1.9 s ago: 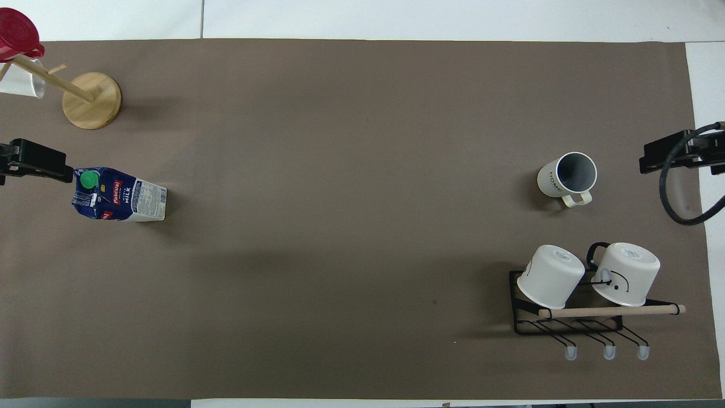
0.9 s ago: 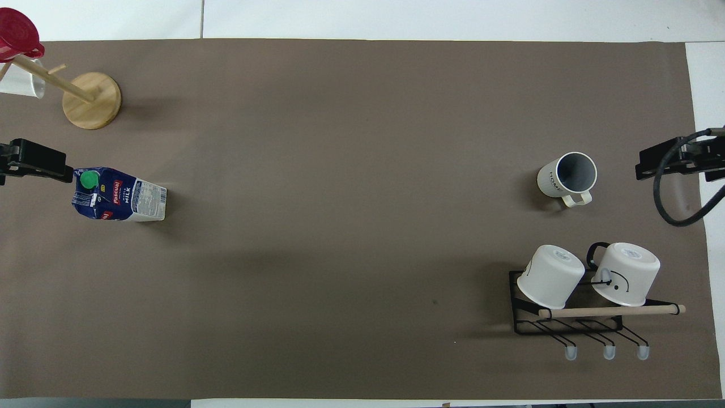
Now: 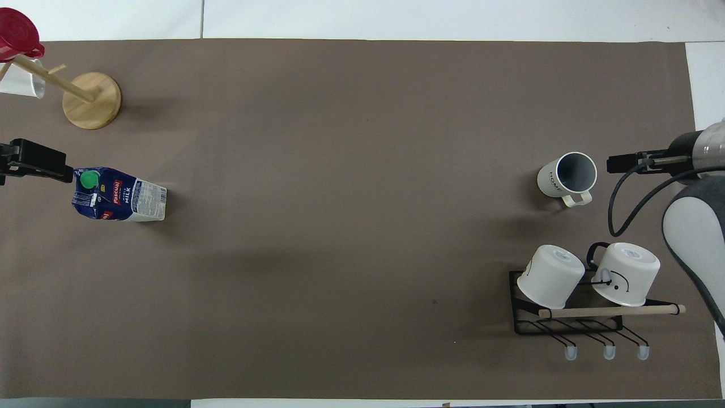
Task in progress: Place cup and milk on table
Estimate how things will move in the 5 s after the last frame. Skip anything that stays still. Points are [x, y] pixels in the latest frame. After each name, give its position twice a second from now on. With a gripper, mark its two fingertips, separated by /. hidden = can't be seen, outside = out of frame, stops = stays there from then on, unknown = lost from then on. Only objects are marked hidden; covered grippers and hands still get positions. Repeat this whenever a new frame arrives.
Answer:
white mug with dark interior: [568, 178] [568, 178] [568, 178] [568, 174] [544, 151] [467, 153] [412, 171] [392, 185] [388, 194] stops
blue milk carton: [119, 195] [119, 195] [119, 195] [119, 195] [119, 195] [119, 195] [120, 193] [109, 185] [102, 176] [145, 171] [236, 174]
robot's left gripper: [64, 174]/[0, 177] [64, 174]/[0, 177] [64, 174]/outside [72, 161]/[10, 165] [107, 159]/[54, 163] [112, 175]/[63, 179] [114, 179]/[78, 182] [96, 173]/[74, 175] [77, 165]/[54, 167] [104, 161]/[80, 162] [242, 154]/[219, 157]
robot's right gripper: [663, 162]/[611, 165] [628, 160]/[586, 167] [614, 164]/[582, 172] [589, 167]/[586, 167] [585, 137]/[583, 138] [479, 143]/[477, 144] [420, 169]/[418, 169] [413, 176]/[411, 177] [407, 188]/[405, 189] [424, 175]/[398, 183] [536, 138]/[485, 141]

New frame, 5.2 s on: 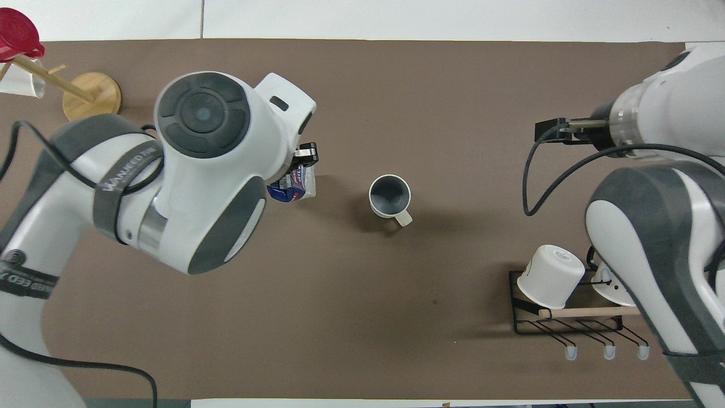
blue milk carton: [290, 177] [326, 185] hidden hidden hidden [340, 190] stops
robot's left gripper: [292, 163]/[270, 167] [334, 178]/[313, 181] [348, 187]/[328, 190] [349, 186]/[329, 189] [349, 186]/[329, 189] [355, 173]/[306, 184] [262, 169]/[204, 179] [155, 169]/[96, 174] [70, 165]/[8, 170] [37, 157]/outside [42, 169]/outside
robot's right gripper: [600, 139]/[545, 138] [712, 162]/[645, 154] [722, 163]/[652, 154] [719, 162]/[651, 154] outside/[658, 155] outside/[659, 161] [722, 165]/[654, 159] stops

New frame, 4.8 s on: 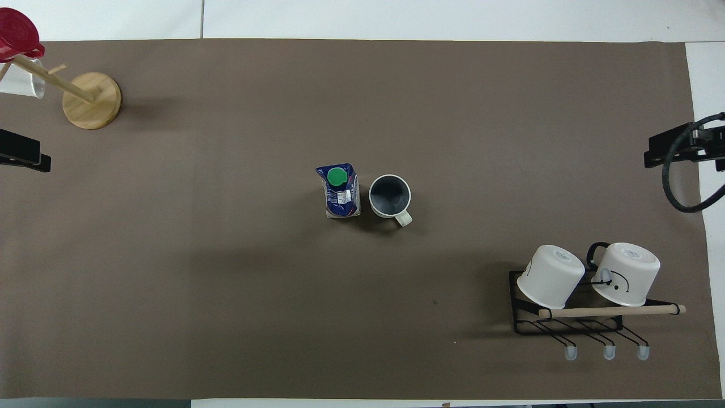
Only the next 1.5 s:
robot's left gripper: [41, 163]/outside [42, 178]/outside [42, 177]/outside [40, 168]/outside

